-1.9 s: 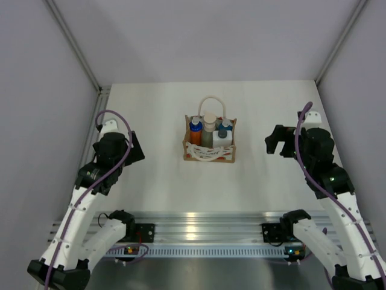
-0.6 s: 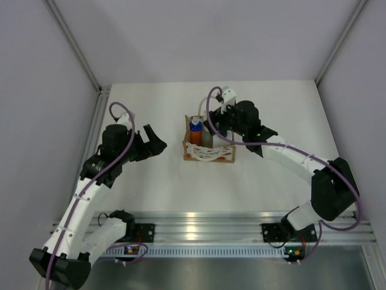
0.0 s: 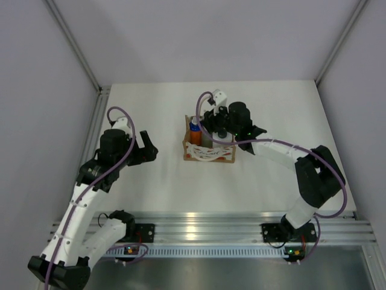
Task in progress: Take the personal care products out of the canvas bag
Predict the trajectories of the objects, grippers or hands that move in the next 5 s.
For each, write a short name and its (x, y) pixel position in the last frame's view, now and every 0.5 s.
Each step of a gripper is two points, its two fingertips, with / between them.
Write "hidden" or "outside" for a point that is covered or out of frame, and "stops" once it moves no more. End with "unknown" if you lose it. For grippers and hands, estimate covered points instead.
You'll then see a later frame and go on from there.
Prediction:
grey-green pump bottle with beige top: (209, 133) (209, 133) (209, 132) (209, 128) (214, 119) (235, 111) (255, 110) (257, 130) (258, 139) stops
robot's left gripper: (136, 154)/(157, 150) (129, 156)/(151, 151) (126, 156)/(148, 150) (125, 156)/(147, 150) (125, 156)/(147, 150) (124, 156)/(146, 150) (123, 156)/(145, 150) (123, 156)/(145, 150) (123, 156)/(145, 150) (123, 156)/(145, 150) (128, 157)/(149, 150)
robot's right gripper: (201, 122)/(208, 115) (200, 122)/(207, 115) (201, 121)/(208, 115) (202, 119)/(209, 112) (202, 102)/(211, 96) (215, 84)/(225, 79) (256, 78)/(268, 75) (258, 110)/(269, 108) (259, 121)/(271, 120) (253, 110)/(271, 107) (218, 122)/(231, 110)

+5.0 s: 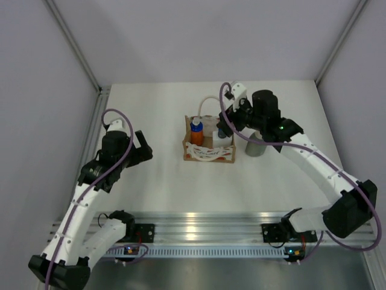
white bottle with dark cap: (222, 143) (222, 143) (221, 143) (220, 143) (219, 143) (218, 143) (217, 139) (218, 133) (231, 122) (254, 111) (285, 106)
robot's left gripper: (130, 157)/(151, 149) (161, 144)/(180, 136) (176, 141)/(194, 134) (178, 142)/(196, 135) (178, 142)/(196, 136) (176, 143)/(194, 136) (175, 143)/(193, 136) (173, 141)/(191, 134) stops
robot's right gripper: (217, 125)/(229, 112) (217, 144)/(224, 129) (216, 143)/(220, 132) (213, 146)/(217, 136) (213, 146)/(216, 138) (213, 144)/(218, 136) (212, 139)/(218, 132) (213, 131)/(220, 124) (226, 116)/(235, 110) (251, 106)/(263, 101) (280, 98)/(292, 97)

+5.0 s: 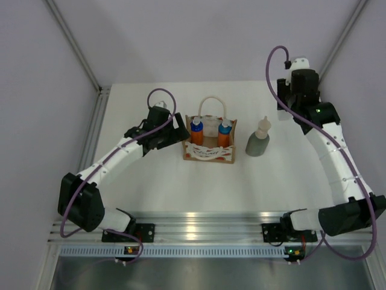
white bottle with dark cap: (288, 106) (292, 130) (292, 141) (291, 142) hidden (291, 142) stops
robot's left gripper: (171, 143)/(189, 136) (171, 143)/(189, 136) (171, 143)/(190, 136) (171, 143)/(190, 136) (170, 141)/(189, 134) (166, 141)/(185, 133) (165, 145)/(184, 137) (165, 144)/(184, 137) (164, 143)/(183, 136) (162, 143)/(182, 137) (161, 143)/(180, 137)
robot's right gripper: (283, 99)/(295, 98) (293, 127)/(304, 129) (287, 136)/(298, 138) (286, 118)/(306, 123) (225, 116)/(241, 107) (196, 130)/(206, 123) (190, 123)/(199, 113) (193, 130)/(201, 119) (191, 132)/(199, 121) (190, 136)/(198, 125) (190, 134)/(196, 126)

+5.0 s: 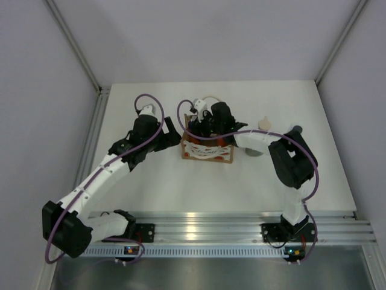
orange bottle with dark blue top: (195, 133) (196, 132) (197, 129) (198, 124) (193, 116) (183, 107) (162, 128) (155, 144) (154, 149) stops
robot's left gripper: (161, 143)/(180, 137) (160, 143)/(179, 137) (159, 143)/(179, 137) (159, 143)/(179, 137) (152, 144)/(172, 137) (130, 142)/(152, 132) (113, 147)/(136, 139) (105, 152)/(129, 145) (107, 156)/(131, 149) (108, 157)/(132, 150) (130, 148)/(152, 144)
robot's right gripper: (190, 134)/(196, 126) (191, 134)/(197, 125) (192, 132)/(198, 123) (193, 124)/(200, 115) (195, 117)/(202, 106) (178, 112)/(184, 99) (153, 134)/(157, 124) (151, 148)/(155, 139) (150, 154)/(153, 143) (145, 148)/(151, 128) (185, 126)/(204, 111)

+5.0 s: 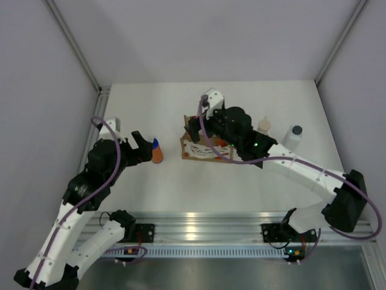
orange bottle with teal top: (223, 134) (223, 134) (223, 134) (224, 134) (224, 134) (223, 134) (222, 133) (220, 131) (217, 123) (208, 111) hidden
robot's left gripper: (130, 148)/(152, 144) (183, 129)/(202, 131) (210, 123)/(224, 131) (212, 125)/(226, 135) (216, 123)/(229, 132) (219, 124)/(229, 131) (219, 124)/(229, 131) (214, 121)/(225, 128) (211, 114)/(223, 120) (200, 101)/(214, 107) (149, 89)/(165, 87)
robot's right gripper: (185, 126)/(204, 111) (232, 149)/(252, 145) (246, 154)/(266, 151) (247, 156)/(266, 151) (246, 156)/(265, 150) (245, 158)/(264, 151) stops

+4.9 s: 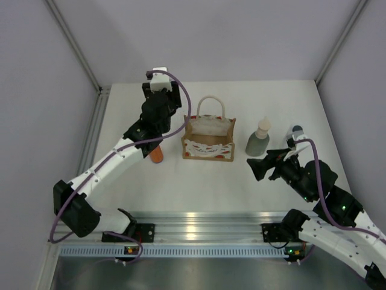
robot's left gripper: (157, 89)/(174, 88) (130, 109)/(144, 104) (135, 121)/(148, 117) (136, 119)/(149, 114) (136, 119)/(148, 114) (126, 118)/(138, 112) (125, 118)/(136, 112) (126, 118)/(138, 112) (125, 118)/(143, 110) (122, 114)/(141, 103) (103, 135)/(127, 126)
robot's right gripper: (248, 158)/(267, 150) (246, 161)/(263, 152) (246, 163)/(263, 153) (245, 164)/(262, 154) (245, 164)/(262, 154) (245, 164)/(262, 154) (245, 164)/(262, 154) (245, 164)/(262, 154) (246, 164)/(263, 154) (246, 151)/(269, 146) (264, 145)/(291, 144)

